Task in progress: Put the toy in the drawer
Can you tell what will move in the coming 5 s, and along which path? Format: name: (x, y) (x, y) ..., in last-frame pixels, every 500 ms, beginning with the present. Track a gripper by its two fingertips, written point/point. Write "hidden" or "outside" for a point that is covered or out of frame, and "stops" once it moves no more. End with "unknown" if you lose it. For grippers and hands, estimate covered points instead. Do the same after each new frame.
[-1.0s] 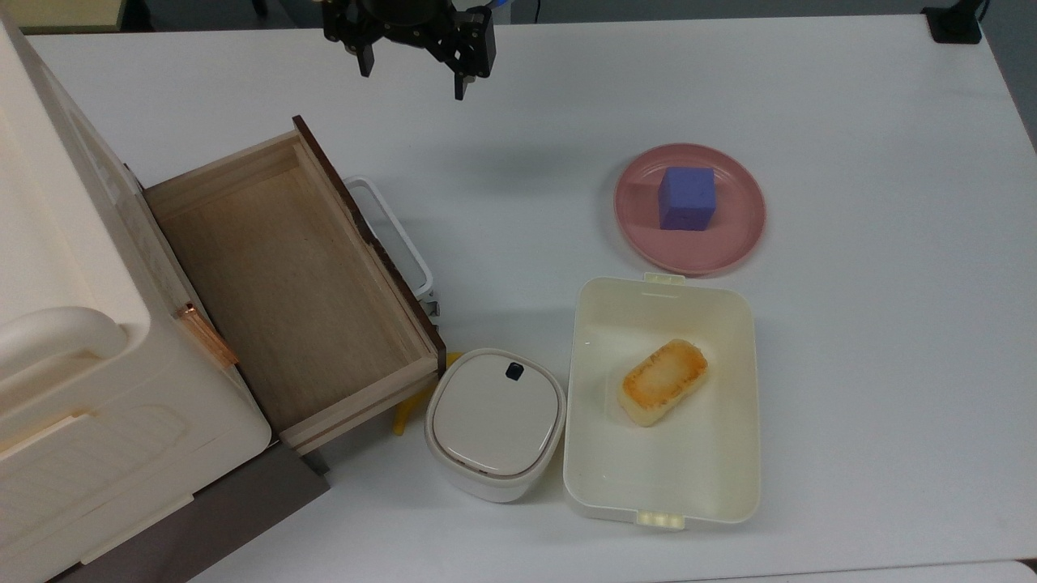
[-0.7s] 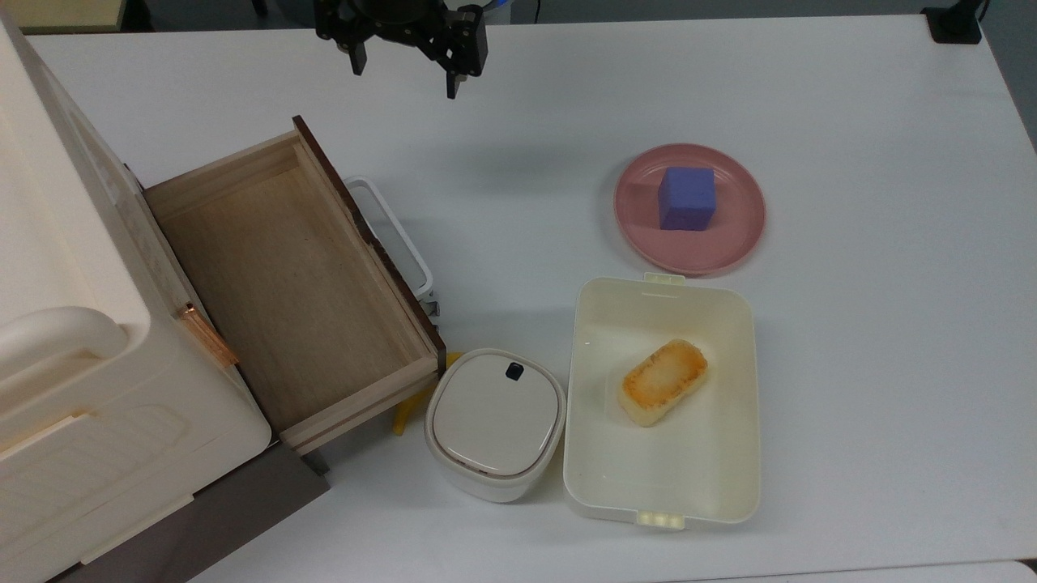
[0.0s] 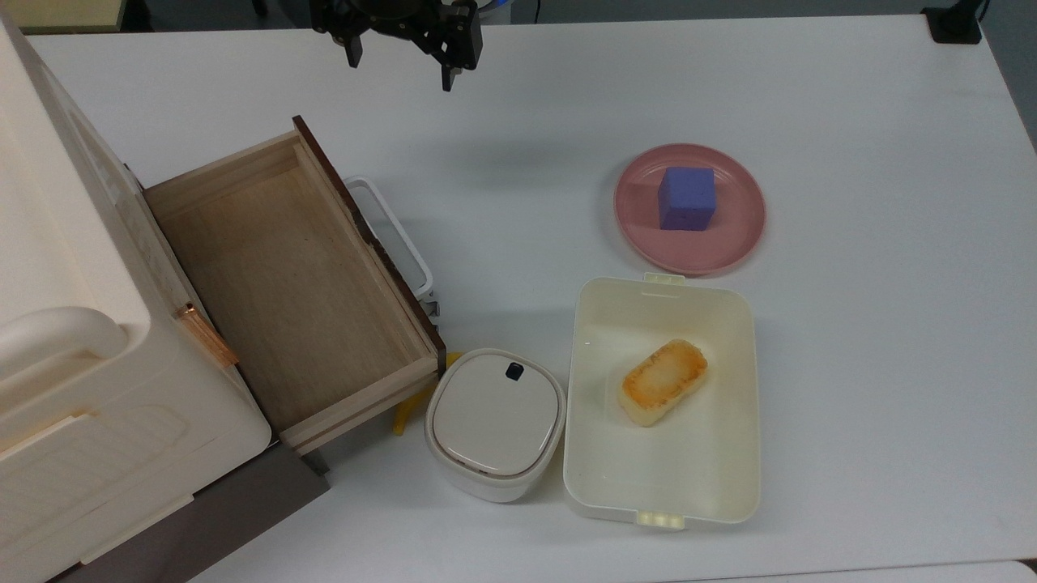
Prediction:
gripper: (359, 63)/(444, 84) (359, 63)/(444, 84) (338, 59)/(423, 82) (331, 56)/(416, 80) (319, 52)/(405, 75) (321, 56)/(408, 77) (348, 83)/(433, 100) (412, 123)/(488, 151) (395, 136)/(463, 171) (405, 203)/(461, 243) (378, 262)/(431, 303)

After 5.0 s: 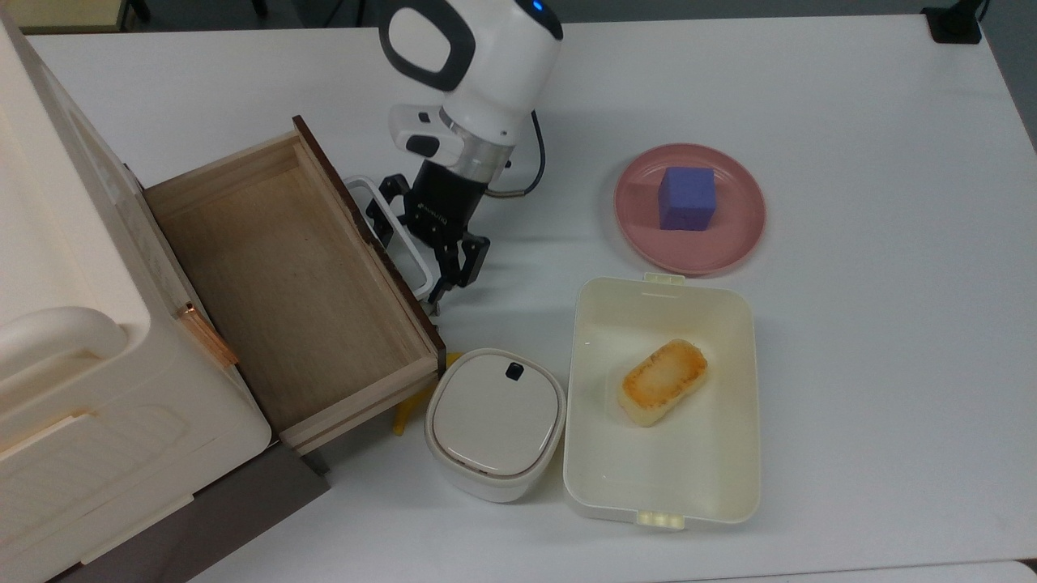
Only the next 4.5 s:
panda toy: (416, 319) (416, 319) (464, 320) (519, 290) (555, 257) (559, 240) (484, 210) (367, 215) (302, 238) (287, 243)
yellow banana: (450, 379) (450, 379) (468, 387) (476, 390) stops
gripper: (378, 258)/(432, 300) (387, 295)/(441, 336) (427, 322)/(449, 337) (527, 276)/(553, 286) (542, 242)/(568, 253) (537, 240)/(567, 250) (474, 176)/(507, 183) (328, 193)/(358, 203) (288, 214)/(341, 237) (331, 139)/(409, 164)

